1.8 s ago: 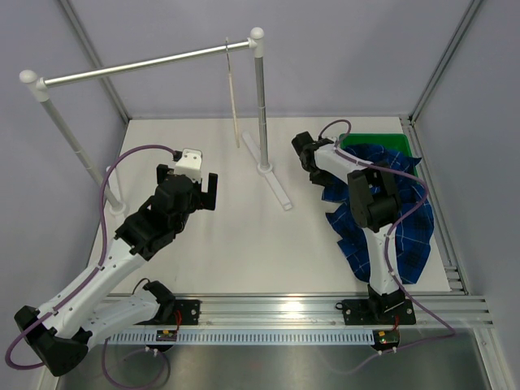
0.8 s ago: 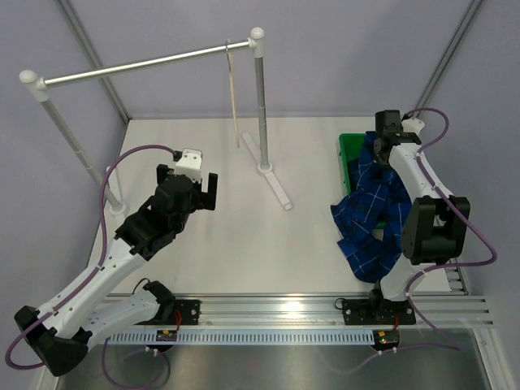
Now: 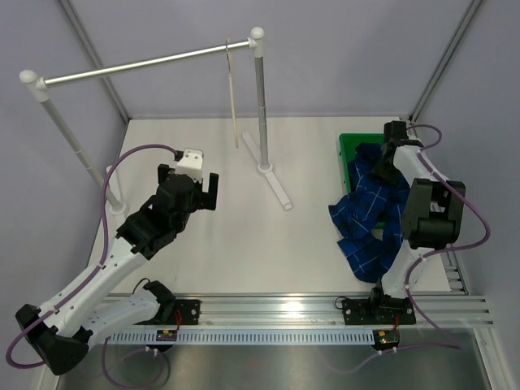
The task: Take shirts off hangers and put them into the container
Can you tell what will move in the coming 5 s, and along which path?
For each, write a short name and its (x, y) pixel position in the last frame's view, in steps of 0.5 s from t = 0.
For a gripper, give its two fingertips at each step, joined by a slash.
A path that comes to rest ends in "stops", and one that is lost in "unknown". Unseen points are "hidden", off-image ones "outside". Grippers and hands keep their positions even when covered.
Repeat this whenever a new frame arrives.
blue plaid shirt: (377, 211) (377, 212) (377, 212) (380, 211) (387, 207) (389, 208) (388, 209) (388, 209) (389, 208) (389, 208) (389, 204)
robot's right gripper: (379, 178)/(388, 183) (374, 174)/(395, 188) (356, 209)/(378, 222) (363, 212)/(364, 213) (399, 169)/(399, 169) (405, 180)/(405, 180) (387, 192)/(389, 195) (399, 167)/(416, 186) (430, 211)/(439, 237) (419, 223)/(424, 241) (423, 226)/(423, 226)

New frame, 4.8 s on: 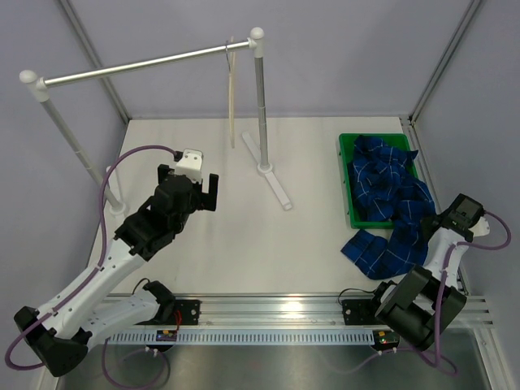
blue plaid shirt: (389, 207) (387, 196) (384, 186) (382, 186) (383, 190) (383, 191) (383, 192) (383, 190) (383, 184) (382, 175) (380, 180)
robot's right gripper: (423, 226)/(423, 229) (424, 205)/(424, 205) (394, 158)/(394, 158) (372, 172)/(372, 172) (374, 158)/(383, 166) (383, 161)/(402, 178) (378, 197)/(396, 216) (377, 202)/(388, 213) (392, 194)/(392, 194) (394, 171)/(394, 171) (380, 196)/(380, 196)

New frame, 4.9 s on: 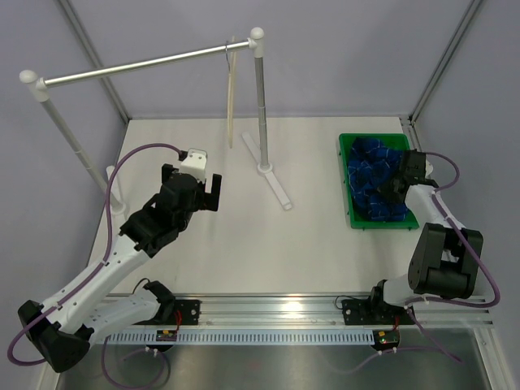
robot's left gripper: (183, 182)/(214, 188) (183, 182)/(214, 188) (178, 181)/(210, 186) (170, 182)/(203, 186) (166, 190)/(199, 192) (166, 190)/(199, 192) (165, 190)/(199, 192) (150, 192)/(185, 191) (132, 202)/(167, 199) (129, 211)/(164, 207) (134, 213)/(168, 209)
robot's right gripper: (381, 194)/(381, 194) (377, 192)/(385, 200) (391, 149)/(414, 167) (395, 149)/(419, 167) (358, 183)/(376, 199) (357, 179)/(376, 194) (375, 147)/(398, 162) (405, 143)/(435, 156) (413, 177)/(447, 186) (399, 196)/(431, 203) (399, 195)/(432, 201)

